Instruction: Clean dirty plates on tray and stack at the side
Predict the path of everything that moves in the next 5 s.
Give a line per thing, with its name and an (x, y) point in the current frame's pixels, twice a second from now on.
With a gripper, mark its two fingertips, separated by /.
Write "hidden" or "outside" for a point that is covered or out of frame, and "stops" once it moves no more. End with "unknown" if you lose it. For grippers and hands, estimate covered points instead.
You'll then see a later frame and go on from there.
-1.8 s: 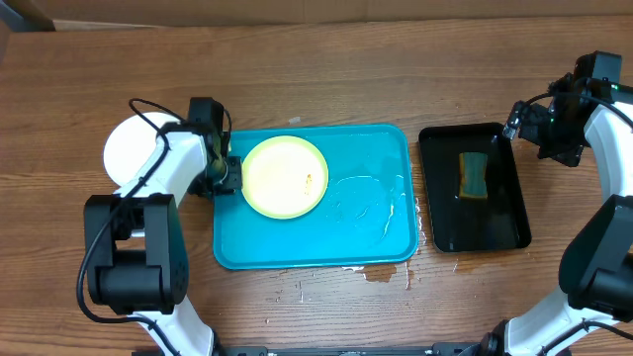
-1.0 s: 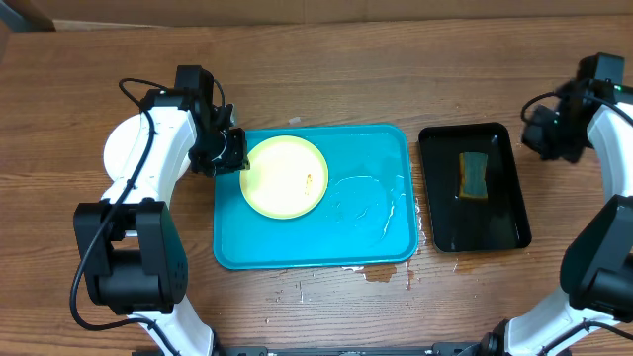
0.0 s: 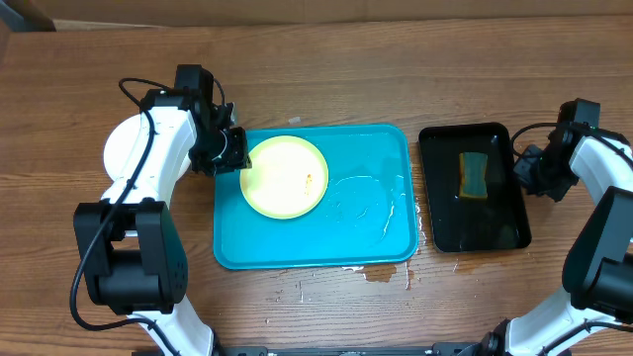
yellow plate: (284, 177) (284, 177) (284, 177) (284, 177) (284, 177) (284, 177) (292, 183) (297, 187) (296, 187) (296, 187) (300, 183)
green and yellow sponge: (473, 175) (467, 175) (462, 176) stops
black water tray: (474, 187) (468, 187) (462, 188) stops
robot's left gripper: (235, 168)/(250, 165) (235, 168)/(250, 165) (235, 168)/(251, 164) (225, 158)/(243, 155) (234, 163)/(250, 162) (237, 169)/(256, 168) (252, 178)/(253, 178) (249, 187)/(266, 184) (249, 174)/(268, 171) (249, 174)/(268, 172) (255, 175)/(270, 173)
robot's right gripper: (522, 184)/(522, 184) (513, 183)/(513, 183) (506, 185)/(506, 185) (514, 152)/(527, 163) (492, 146)/(507, 155) (482, 147)/(499, 156) (473, 160)/(494, 170) (460, 161)/(482, 167) (448, 178)/(471, 184) (445, 181)/(468, 187) (458, 185)/(458, 185)

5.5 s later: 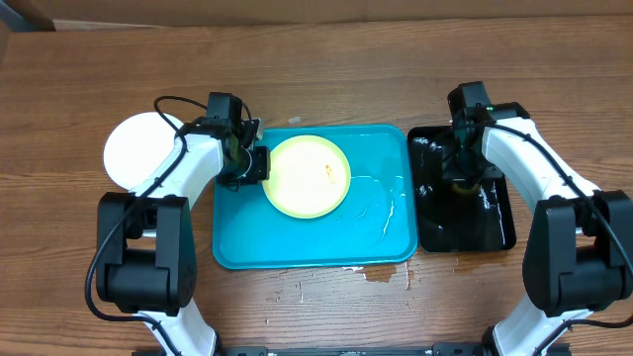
green and yellow sponge: (465, 178) (431, 163) (398, 148) (364, 133) hidden hidden hidden hidden hidden (323, 165) (318, 145)
robot's right gripper: (465, 178)/(466, 178) (468, 176)/(468, 176) (461, 159)/(461, 159) (368, 139)/(368, 139) (343, 153)/(343, 153) (346, 160)/(346, 160) (338, 156)/(338, 156) (344, 175)/(344, 175) (340, 185)/(340, 185) (321, 175)/(321, 175) (328, 155)/(328, 155)

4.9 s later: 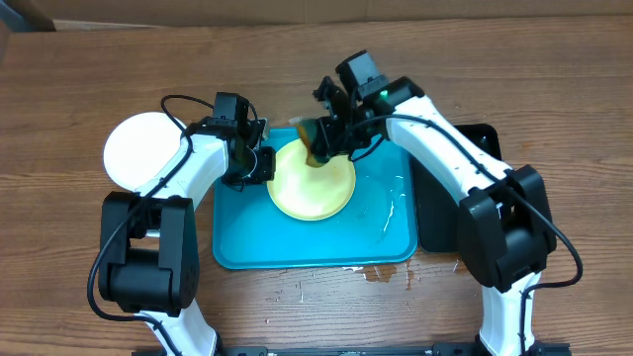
yellow plate: (311, 179) (311, 179) (311, 179) (310, 179) (311, 179) (311, 179) (312, 179) (315, 179) (316, 181) (317, 186) (323, 130)
green and yellow sponge: (313, 142) (338, 156) (332, 166) (339, 150) (382, 144) (450, 167) (463, 176) (464, 171) stops
robot's left gripper: (269, 175)/(269, 175) (269, 175)/(269, 175) (269, 175)/(269, 175) (269, 175)/(269, 175) (269, 175)/(269, 175) (267, 175)/(271, 175) (264, 177)/(274, 176) (272, 183)/(279, 182) (274, 183)/(282, 183) (276, 187)/(276, 187) (280, 122)/(280, 122)
robot's right gripper: (318, 152)/(318, 152) (340, 164)/(340, 164) (333, 176)/(333, 176) (312, 160)/(312, 160) (422, 151)/(422, 151) (464, 170)/(464, 170) (452, 153)/(485, 160) (532, 117)/(575, 143) (538, 118)/(581, 145) stops

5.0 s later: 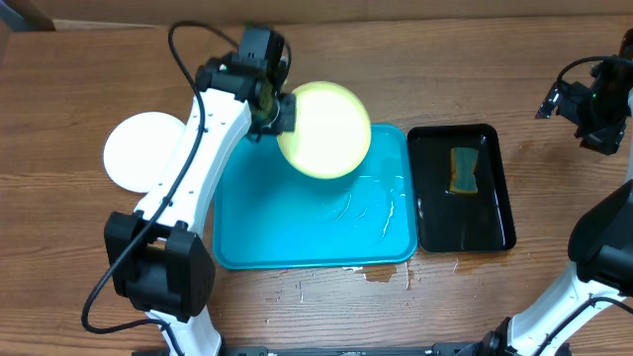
yellow plate: (323, 130) (395, 133) (460, 132) (452, 130) (416, 141) (290, 111) (151, 124) (139, 141) (143, 145) (146, 148) (149, 151)
robot's left gripper: (280, 122)/(280, 122) (357, 114)/(357, 114) (434, 116)/(434, 116) (434, 106)/(434, 106) (395, 112)/(395, 112) (237, 106)/(237, 106) (101, 146)/(101, 146) (92, 170)/(105, 156) (121, 156)/(153, 125) (136, 149)/(169, 121) (136, 149)/(169, 121)

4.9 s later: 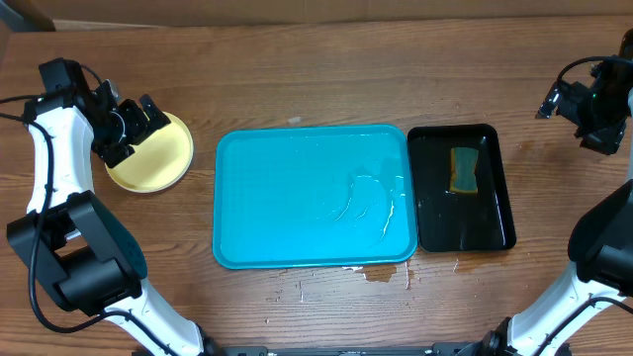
robot's left gripper: (136, 149)/(169, 121) (136, 149)/(169, 121) (136, 149)/(169, 121) (137, 149)/(169, 121) (137, 149)/(169, 121) (137, 149)/(169, 121) (137, 149)/(169, 121) (137, 149)/(169, 121) (137, 149)/(169, 121) (137, 149)/(169, 121) (136, 133)/(174, 107)
robot's right gripper: (538, 118)/(581, 144) (517, 84)/(570, 105) (497, 117)/(568, 116) (559, 203)/outside (495, 200)/(560, 181) (461, 199)/(515, 184) (452, 204)/(501, 198) stops

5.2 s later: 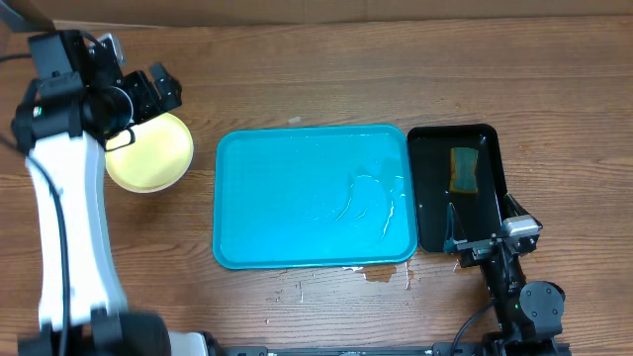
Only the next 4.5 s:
robot's left gripper: (133, 107)/(178, 84) (114, 97)/(171, 79) (143, 148)/(200, 133) (153, 169)/(207, 158) (137, 170)/(193, 175) (141, 196)/(190, 193) (169, 213)/(215, 202) (179, 208)/(231, 208) stops

